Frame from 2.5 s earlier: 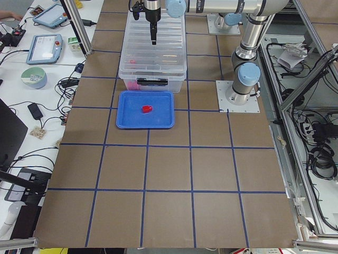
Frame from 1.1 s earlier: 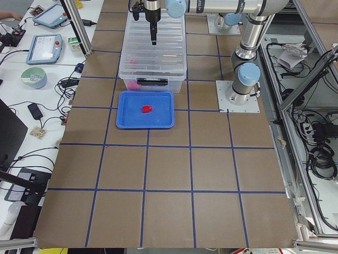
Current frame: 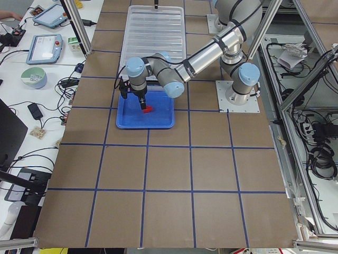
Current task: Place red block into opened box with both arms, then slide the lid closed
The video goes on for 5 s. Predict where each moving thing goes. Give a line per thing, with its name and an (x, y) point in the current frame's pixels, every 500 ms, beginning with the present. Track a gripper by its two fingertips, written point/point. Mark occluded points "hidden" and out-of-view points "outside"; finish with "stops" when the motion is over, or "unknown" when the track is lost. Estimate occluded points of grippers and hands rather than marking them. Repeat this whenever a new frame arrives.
red block: (147, 109) (147, 109) (147, 109) (147, 109) (144, 98) (143, 87) (151, 79) (158, 72) hidden hidden hidden
clear ribbed box lid: (155, 35) (155, 28) (155, 24) (155, 20) stops
left gripper: (144, 110)/(144, 106) (149, 114)/(147, 109) (149, 114)/(148, 109) (148, 113)/(147, 109) (144, 101)/(144, 98) (143, 90)/(143, 87) (149, 83)/(149, 79) (156, 75)/(156, 72) (157, 74)/(157, 70) (157, 74)/(157, 70) (156, 70)/(156, 66)

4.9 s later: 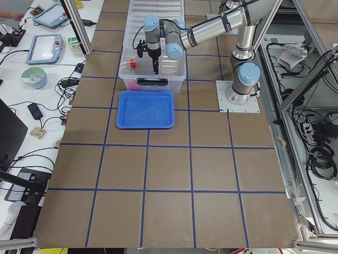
clear ribbed box lid: (155, 20) (155, 20) (155, 20) (155, 20) (155, 20) (155, 20) (155, 21) (155, 22) (155, 29) (154, 35) (154, 38)
left gripper: (156, 74)/(156, 70) (156, 58)/(156, 54) (156, 45)/(156, 42) (158, 43)/(158, 39) (158, 41)/(158, 38) (159, 40)/(159, 37) (159, 39)/(159, 36) (160, 39)/(160, 36) (162, 38)/(162, 35) stops

